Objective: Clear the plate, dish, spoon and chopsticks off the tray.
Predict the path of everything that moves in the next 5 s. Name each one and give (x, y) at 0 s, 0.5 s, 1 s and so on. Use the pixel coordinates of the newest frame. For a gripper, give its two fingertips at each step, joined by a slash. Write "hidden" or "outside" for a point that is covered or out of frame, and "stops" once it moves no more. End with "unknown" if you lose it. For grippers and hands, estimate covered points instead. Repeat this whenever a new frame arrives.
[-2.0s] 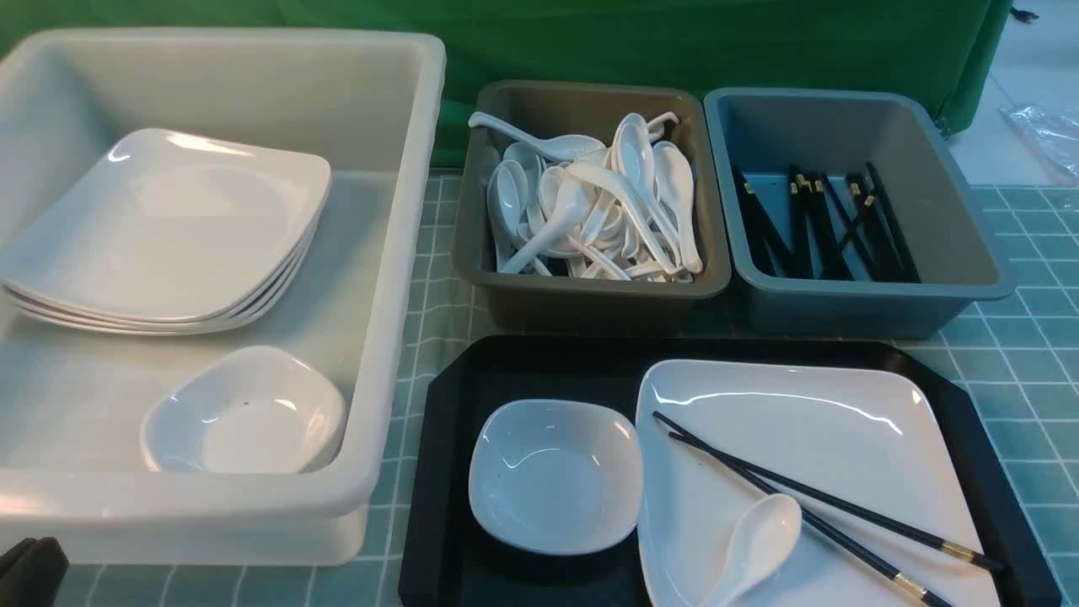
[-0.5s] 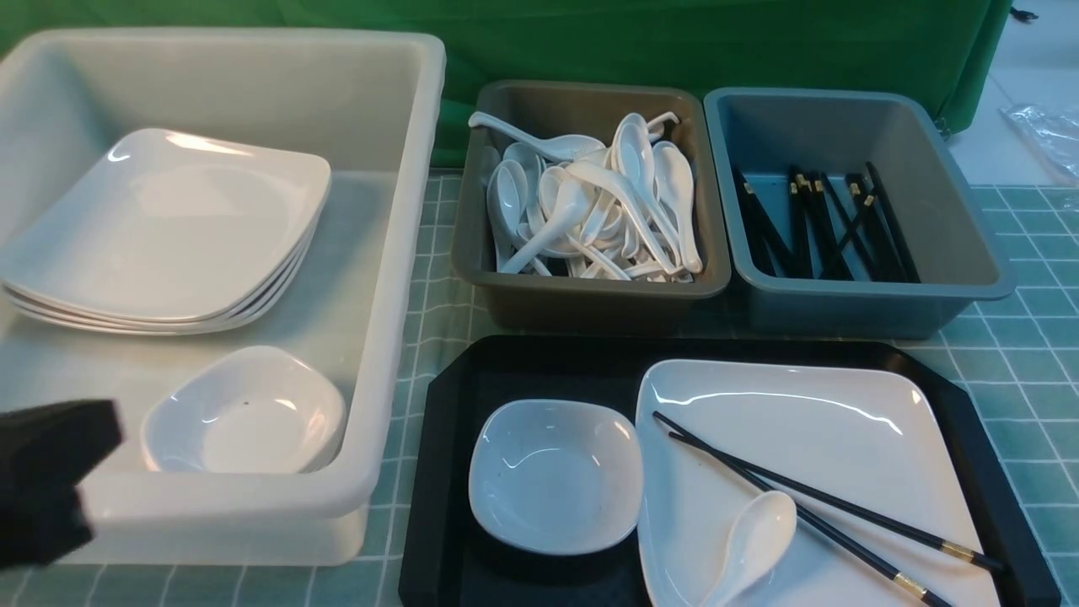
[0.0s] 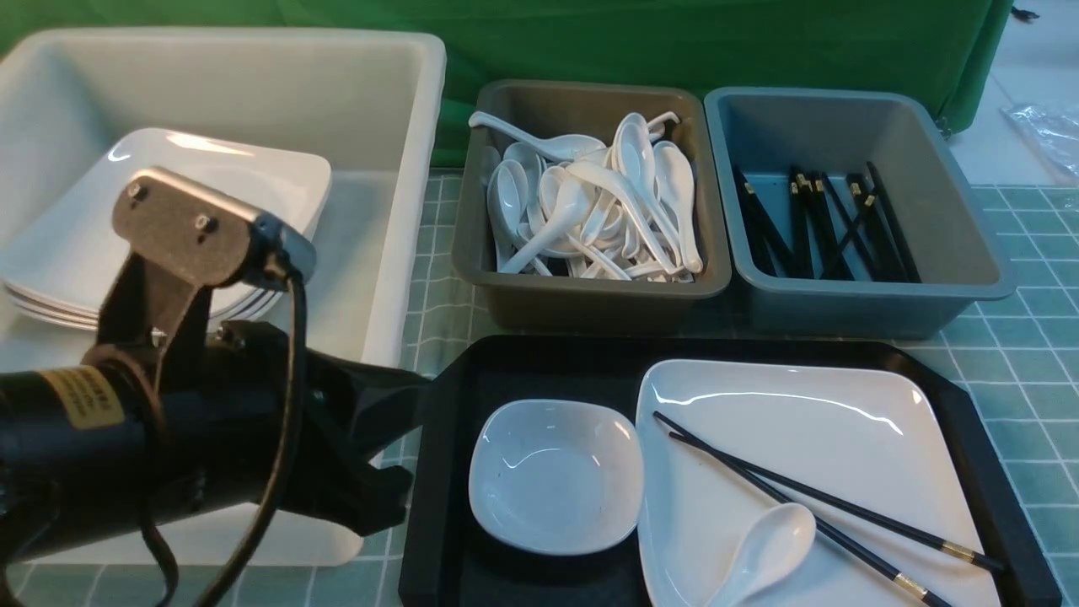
black chopstick with gold band: (806, 513) (806, 513) (806, 513) (806, 506) (806, 499) (806, 503) (840, 410) (866, 138) (849, 127) (860, 217) (860, 217)
black chopstick with gold band: (834, 499) (834, 499) (834, 499) (837, 498) (839, 500) (832, 510) (877, 437) (909, 326) (961, 458) (929, 514) (929, 514)
robot's left gripper: (413, 395)/(415, 396) (416, 384)/(418, 386) (404, 404)/(406, 407) (351, 438)/(353, 441) (347, 436)/(349, 439) (347, 434)/(349, 437) (345, 415)/(347, 418) (329, 315)/(331, 318) (320, 288)/(323, 290) (326, 310)/(329, 312) (335, 381)/(337, 384)
robot's right gripper: outside outside (938, 528)/(955, 513) (860, 527)/(905, 469) (848, 548)/(883, 494) (849, 537)/(853, 530) (880, 487)/(885, 478) (873, 149)/(882, 147) (833, 157)/(856, 158) (851, 162)/(893, 157) (907, 330)/(928, 309)

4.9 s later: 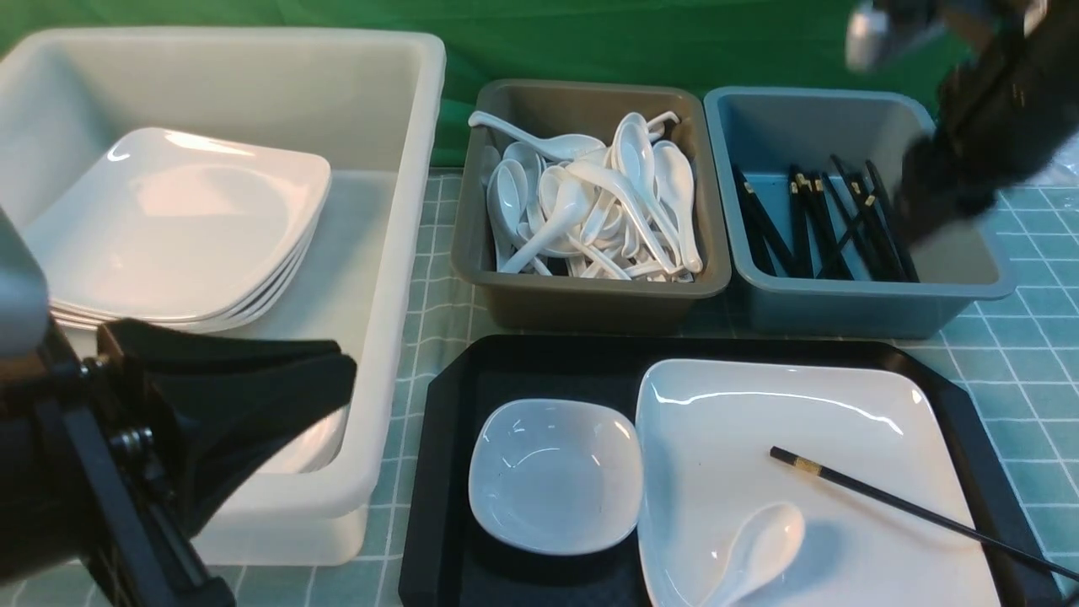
black chopstick with gold band: (929, 514) (929, 514) (929, 514) (930, 520) (909, 340) (873, 135) (804, 188) (774, 224) stops
white soup spoon: (755, 556) (760, 559) (759, 559) (759, 558) (759, 559) (760, 559) (759, 558) (757, 558) (755, 558) (747, 555) (697, 321)
robot's left gripper: (333, 369)/(335, 372) (341, 396)/(343, 399) (342, 405)/(345, 408) (344, 420)/(346, 423) (343, 407)/(345, 410) (336, 365)/(339, 368) (337, 365)/(339, 368) (344, 392)/(347, 395) stops
robot's right gripper: (896, 240)/(920, 222) (889, 505)/(912, 462) (878, 534)/(898, 488) (887, 517)/(891, 510) (899, 426)/(904, 420) (856, 68)/(865, 68) (818, 122)/(864, 124) (859, 380)/(896, 371) (719, 539)/(804, 538) (694, 562)/(757, 562) (679, 465)/(701, 459)

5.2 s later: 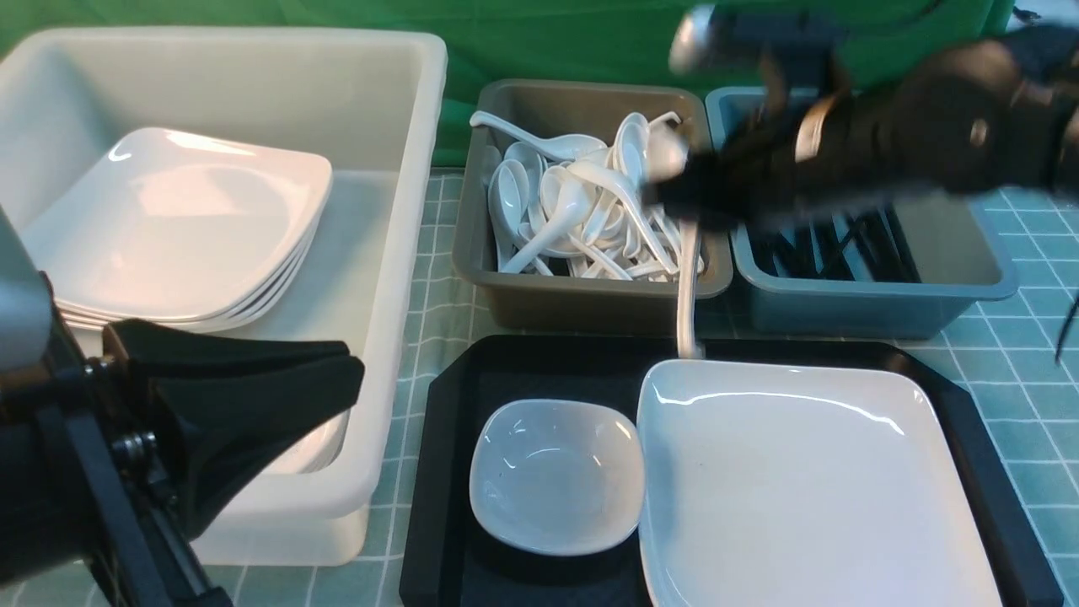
white soup spoon: (678, 228) (676, 191) (674, 202) stops
large white square plate: (811, 499) (811, 499) (811, 499) (811, 499) (812, 498) (816, 494) (865, 481) (658, 287) (303, 55) (129, 134) (136, 173)
robot's left gripper: (341, 371)/(344, 374) (340, 367)/(343, 371) (350, 395)/(352, 398) (349, 396)/(351, 399) (350, 402)/(352, 405) (351, 410)/(353, 413) (351, 411)/(353, 414) (309, 382)/(311, 385) outside outside outside
robot's right gripper: (668, 195)/(691, 193) (664, 120)/(707, 118) (751, 183)/(761, 179) outside/(735, 586) outside/(710, 578) outside/(699, 596) (779, 549)/(787, 540) (703, 302)/(712, 292) (214, 88)/(216, 74) (154, 262)/(153, 252) (185, 283)/(182, 274)

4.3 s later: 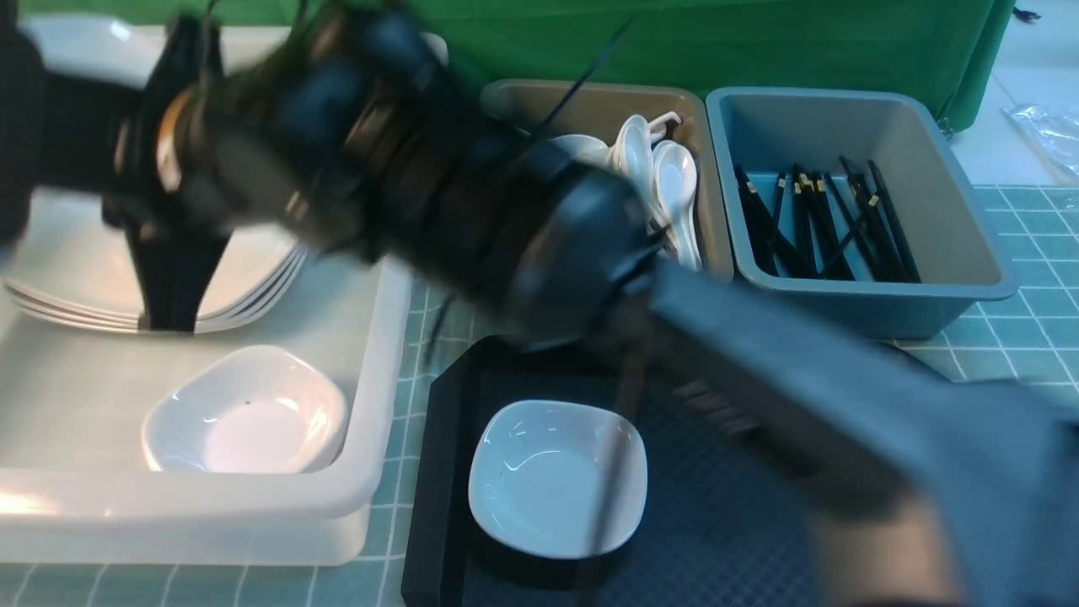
large white square plate: (126, 118) (133, 158) (139, 197) (145, 222) (149, 226) (153, 230) (156, 232) (158, 230) (160, 229) (162, 224) (162, 216)
robot's left gripper: outside outside outside outside outside outside outside (186, 331)/(189, 332) (129, 325)/(131, 326) (95, 348)/(98, 348) (103, 312)/(106, 312)
robot's right gripper: (118, 190)/(119, 179) (195, 270)/(193, 261) (197, 277)/(195, 268) (187, 291)/(188, 232) (164, 180)/(182, 153) (208, 307)/(210, 305) (321, 251)/(323, 249) (662, 140)/(664, 138) (822, 206)/(825, 203) (819, 235)/(822, 231) (838, 254)/(841, 249)

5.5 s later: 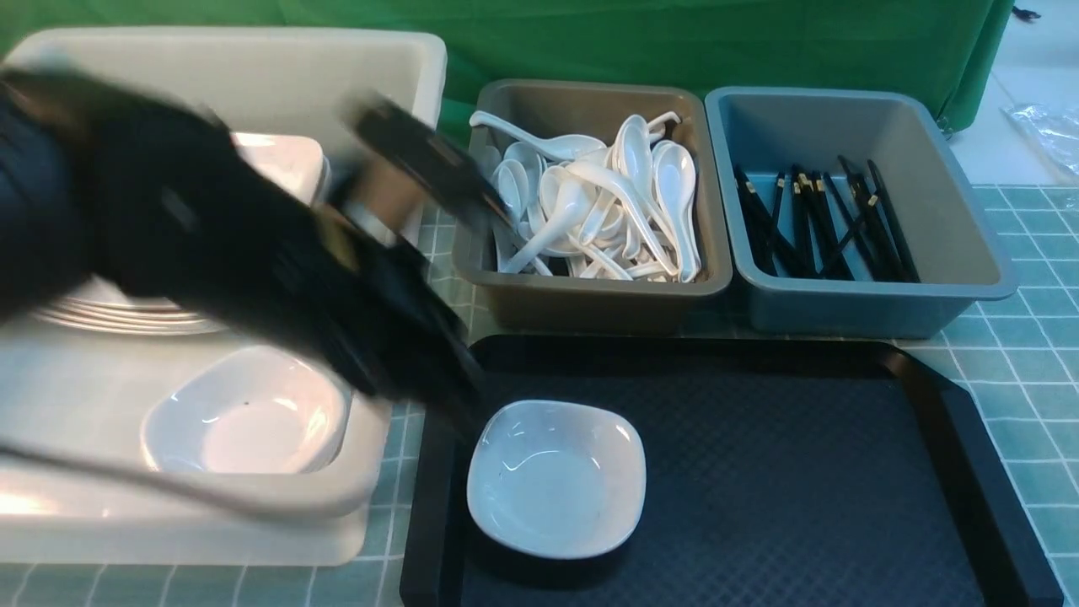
small white dish: (556, 477) (556, 477) (556, 477) (502, 450) (360, 392) (219, 334) (233, 383) (241, 413) stops
robot's left gripper: (460, 376)/(462, 377) (598, 545)/(611, 579) (583, 512)/(604, 578) (643, 501)/(645, 505) (274, 332)/(277, 335) (261, 375)/(262, 377) (246, 382)/(277, 429) (236, 294)/(278, 321) (150, 363)/(152, 365) (160, 380)/(162, 381) (160, 380)/(162, 382)
robot's right gripper: outside outside outside outside outside (1006, 340)/(1015, 332) (1003, 347)/(1014, 337) (1035, 403)/(1046, 393) (1036, 408)/(1049, 398) (1075, 328)/outside outside

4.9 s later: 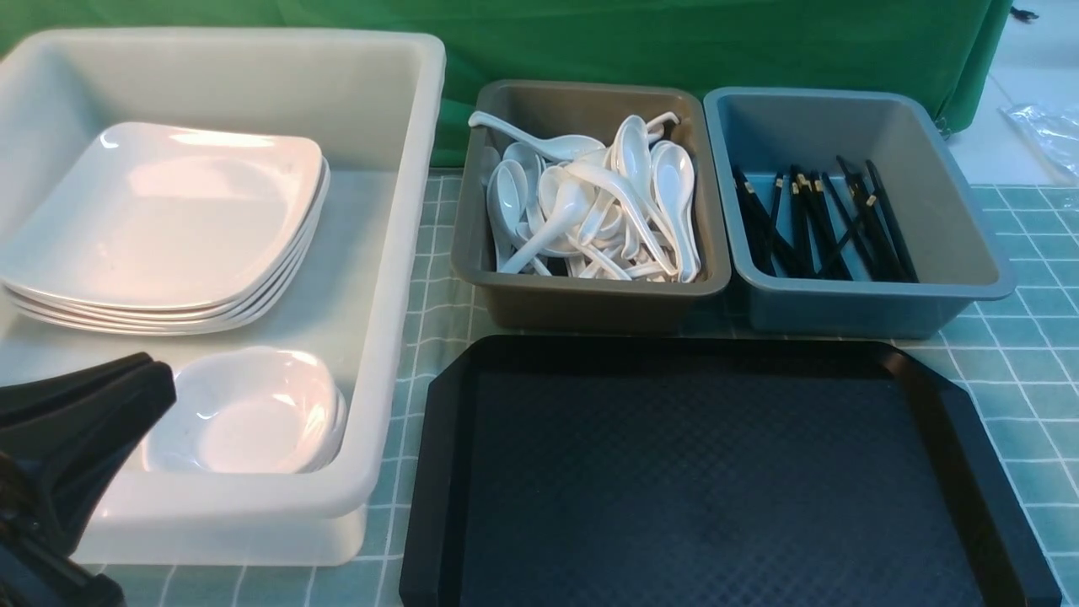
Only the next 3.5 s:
robot's left gripper: (160, 380)/(162, 382) (162, 383)/(165, 385) (162, 383)/(165, 385) outside (30, 557)/(33, 557) stops

